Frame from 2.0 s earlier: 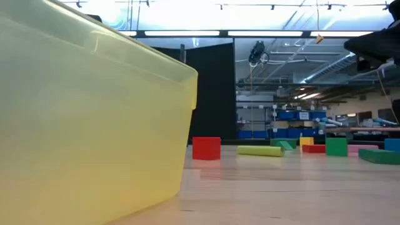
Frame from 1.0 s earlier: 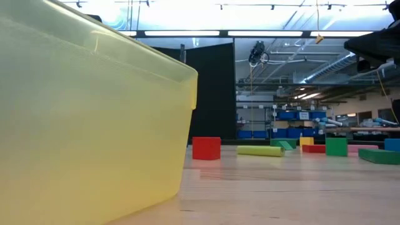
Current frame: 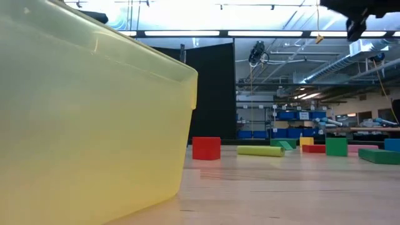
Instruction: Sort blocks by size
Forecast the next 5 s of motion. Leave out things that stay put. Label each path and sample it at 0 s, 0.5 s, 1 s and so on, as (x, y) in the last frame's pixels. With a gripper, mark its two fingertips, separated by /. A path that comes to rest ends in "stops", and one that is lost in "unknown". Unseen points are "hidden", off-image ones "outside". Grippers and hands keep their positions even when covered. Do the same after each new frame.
yellow-green cylinder block: (261, 151) (261, 151) (261, 151) (261, 151) (236, 117) (205, 74) (164, 87) (117, 136) (69, 185) (50, 205) (50, 205)
robot's left gripper: (111, 27)/(109, 24) (144, 17)/(142, 11) (145, 10)/outside (130, 9)/outside (130, 9)/outside (135, 52)/(137, 40) (139, 74)/(143, 63) (151, 81)/(157, 72) (176, 111)/(184, 111) (180, 131)/(188, 133) (176, 141)/(184, 144)
robot's right gripper: (319, 2)/(317, 6) (281, 65)/(280, 68) (270, 135)/(269, 132) (260, 162)/(266, 155) (262, 159)/(265, 157) (223, 82)/(223, 89) (112, 2)/(116, 30) outside (240, 2)/(237, 23) (260, 8)/(256, 25) (260, 9)/(256, 26)

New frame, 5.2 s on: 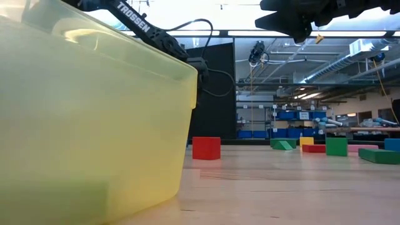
long pink block: (359, 149) (359, 149) (359, 149) (359, 149) (359, 149) (359, 149) (359, 149) (359, 149) (359, 149) (359, 149) (353, 143)
robot's left gripper: (177, 141)/(184, 144) (177, 148)/(182, 149) (181, 149)/(185, 150) (182, 119)/(186, 119) (118, 112)/(123, 112) (101, 119)/(116, 122) (126, 92)/(138, 85) (136, 84)/(146, 74) (138, 82)/(147, 71) (139, 79)/(147, 67) (142, 77)/(149, 63)
robot's right gripper: (260, 8)/(255, 25) (260, 7)/(255, 24) (259, 7)/(255, 23) (260, 8)/(255, 24) (256, 13)/(253, 28) (267, 63)/(269, 67) (336, 117)/(339, 112) (350, 128)/(350, 122) (356, 146)/(352, 138) (358, 154)/(353, 148) (354, 151)/(352, 149)

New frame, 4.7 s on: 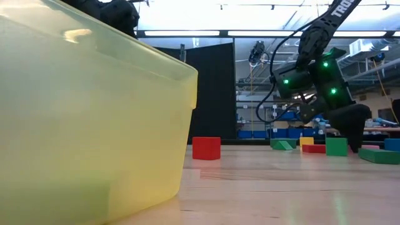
long pink block: (359, 149) (349, 139) (275, 87) hidden hidden hidden hidden hidden hidden hidden hidden
robot's left gripper: (140, 78)/(147, 65) (141, 77)/(149, 63) (141, 77)/(149, 63) (141, 77)/(150, 63) (141, 77)/(150, 63) (118, 91)/(130, 82) (86, 111)/(76, 113) (76, 131)/(56, 141) (72, 142)/(52, 152) (64, 149)/(49, 157) (62, 152)/(55, 156)
robot's right gripper: (360, 156)/(356, 152) (347, 140)/(346, 139) (267, 80)/(266, 86) outside outside outside outside/(204, 3) outside/(217, 1) stops

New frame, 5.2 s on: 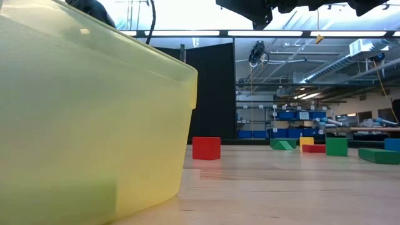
large blue block: (394, 146) (394, 146) (394, 146) (394, 146) (394, 146) (394, 146) (394, 146) (394, 146) (394, 146) (394, 146) (388, 140)
robot's left gripper: (73, 148)/(67, 152) (116, 105)/(117, 107) (112, 108)/(120, 110) (123, 88)/(134, 86) (142, 68)/(149, 61) (145, 58)/(149, 49) (144, 54)/(148, 45) (144, 54)/(148, 45) (152, 58)/(156, 50) (156, 59)/(161, 51) (156, 59)/(160, 51)
robot's right gripper: outside/(216, 2) outside/(216, 3) outside/(216, 3) (236, 19)/(232, 33) (278, 92)/(278, 95) (297, 89)/(300, 92) (297, 88)/(300, 91) (346, 108)/(341, 112) (397, 120)/outside (389, 128)/outside (391, 150)/outside

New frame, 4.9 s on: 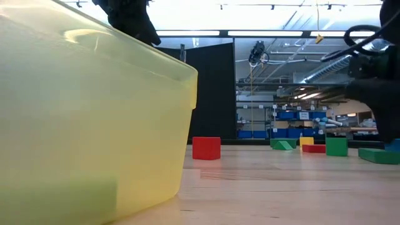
yellow-green cylinder block: (56, 203) (56, 203) (56, 203) (56, 203) (56, 203) (59, 202) (64, 201) stops
large blue block: (394, 146) (361, 114) (328, 81) (274, 43) (132, 55) (39, 135) (38, 149) stops
robot's left gripper: (156, 59)/(160, 51) (156, 59)/(160, 51) (156, 59)/(161, 51) (150, 38)/(157, 27) (128, 49)/(136, 40) (128, 53)/(135, 44) (142, 79)/(148, 71) (158, 121)/(161, 124) (171, 143)/(175, 147) (185, 148)/(191, 152) (188, 127)/(191, 126)
robot's right gripper: (390, 145)/outside (398, 159)/outside (394, 145)/outside (242, 25)/(247, 40) outside outside/(116, 8) outside/(238, 21) outside/(264, 10) outside/(265, 11) stops

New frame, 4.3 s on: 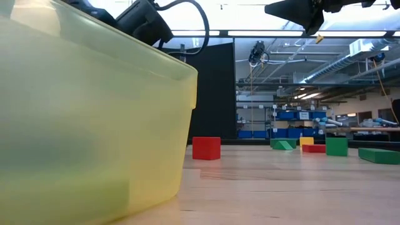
red cube: (206, 148) (206, 148) (206, 148) (206, 148) (206, 148) (206, 148) (206, 148) (207, 148) (193, 131) hidden hidden
robot's left gripper: (182, 149)/(188, 154) (186, 148)/(189, 150) (150, 50)/(136, 36) (14, 76)/outside (81, 77)/(2, 14) (127, 10)/outside (123, 27)/(111, 9) (124, 32)/(114, 16) (126, 26)/(119, 8) outside outside
robot's right gripper: outside/(265, 11) outside/(265, 11) outside/(264, 11) outside/(260, 18) (253, 46)/(254, 62) (212, 102)/(220, 109) (196, 142)/(212, 142) (200, 152)/(213, 151) (183, 130)/(190, 130) (150, 69)/(157, 73) (135, 62)/(141, 67)

